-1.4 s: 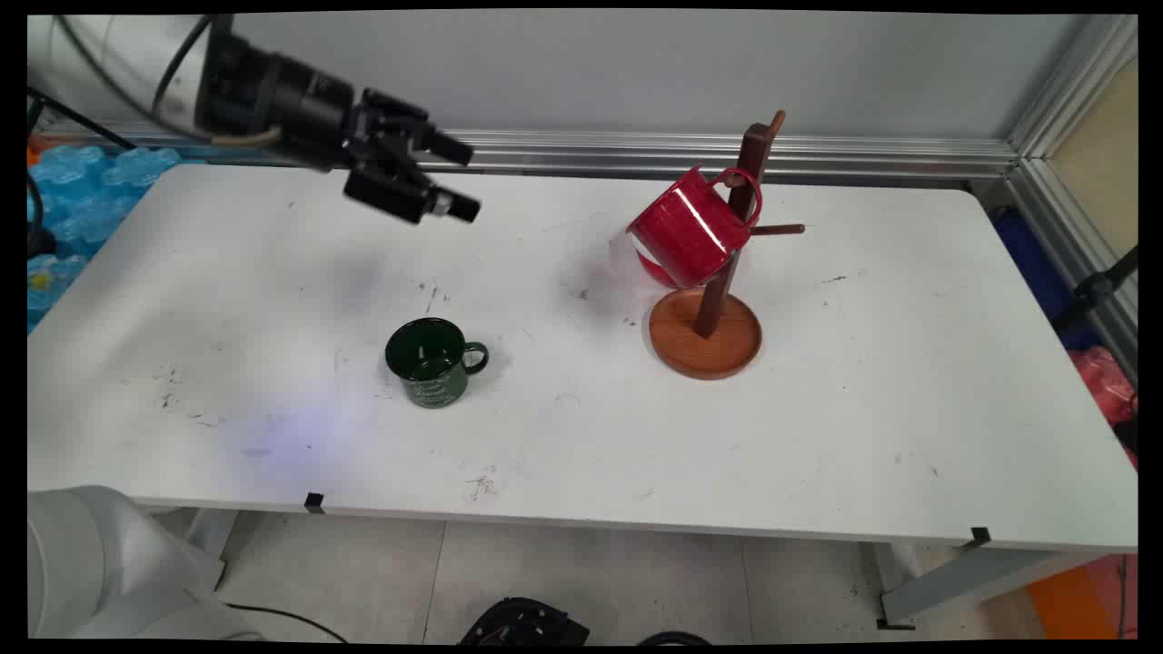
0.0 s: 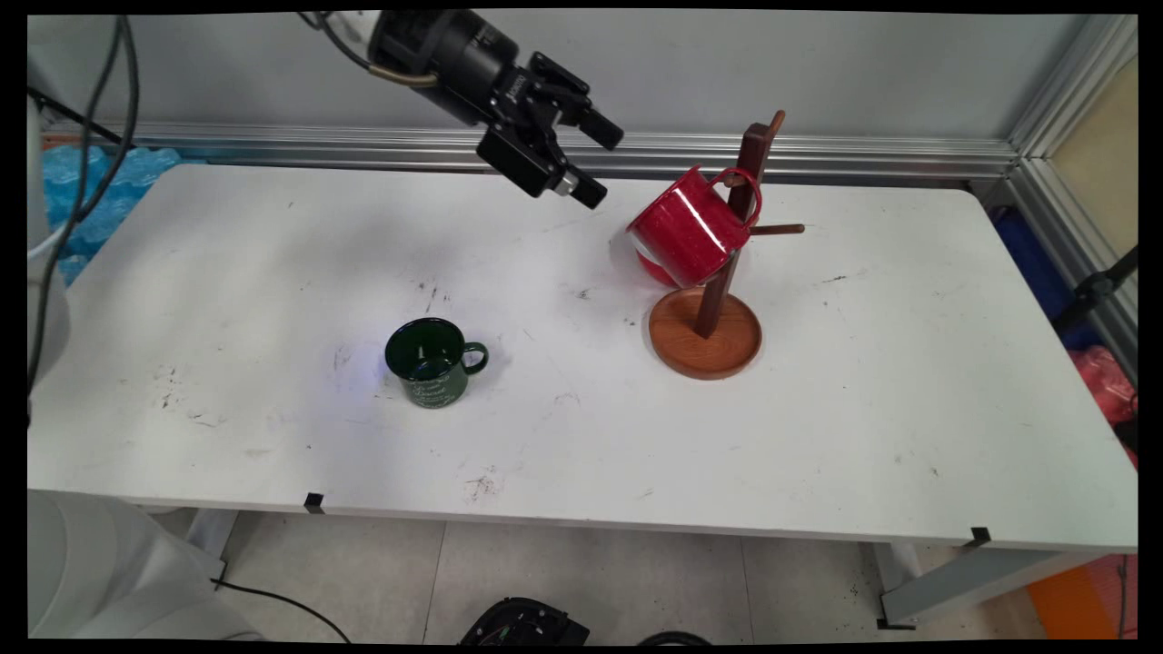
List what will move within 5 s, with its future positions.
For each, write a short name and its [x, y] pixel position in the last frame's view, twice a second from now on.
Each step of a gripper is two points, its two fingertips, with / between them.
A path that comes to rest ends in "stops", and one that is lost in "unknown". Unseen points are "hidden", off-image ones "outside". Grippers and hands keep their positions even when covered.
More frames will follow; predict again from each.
red mug: [692, 227] [692, 227] [692, 227] [693, 226] [710, 214] [719, 202] [706, 210] [681, 206] [632, 189] [559, 159] [512, 150]
black robot gripper: [602, 198]/[618, 140] [629, 227]/[651, 167] [662, 252]/[681, 191] [690, 263]/[702, 209] [702, 255]/[708, 235] [708, 246]/[713, 226] [693, 256]/[698, 236] [668, 255]/[673, 235] [623, 241]/[627, 221] [554, 209]/[556, 190] [510, 198]/[510, 179]

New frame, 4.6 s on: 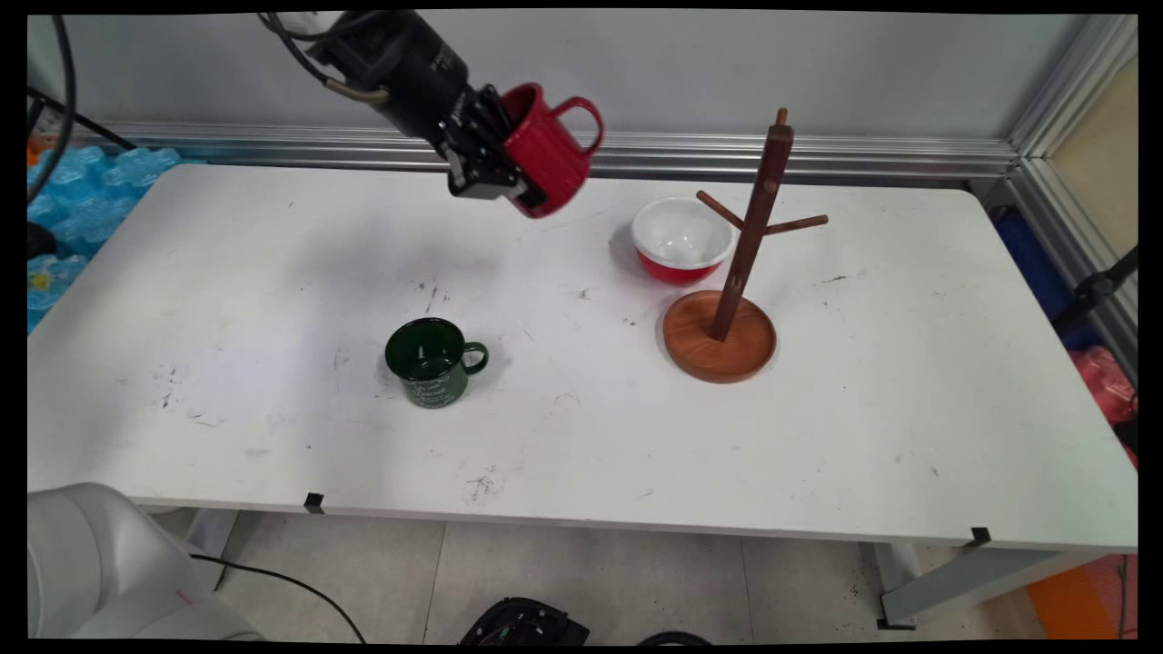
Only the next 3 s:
red mug: [543, 153] [504, 149] [486, 177] [469, 206] [460, 229] [458, 247] [456, 262]
black robot gripper: [540, 202]/[541, 184] [502, 197]/[502, 178] [488, 220]/[486, 202] [475, 246]/[472, 228] [472, 269]/[464, 246] [479, 289]/[463, 258] [485, 307]/[462, 269]

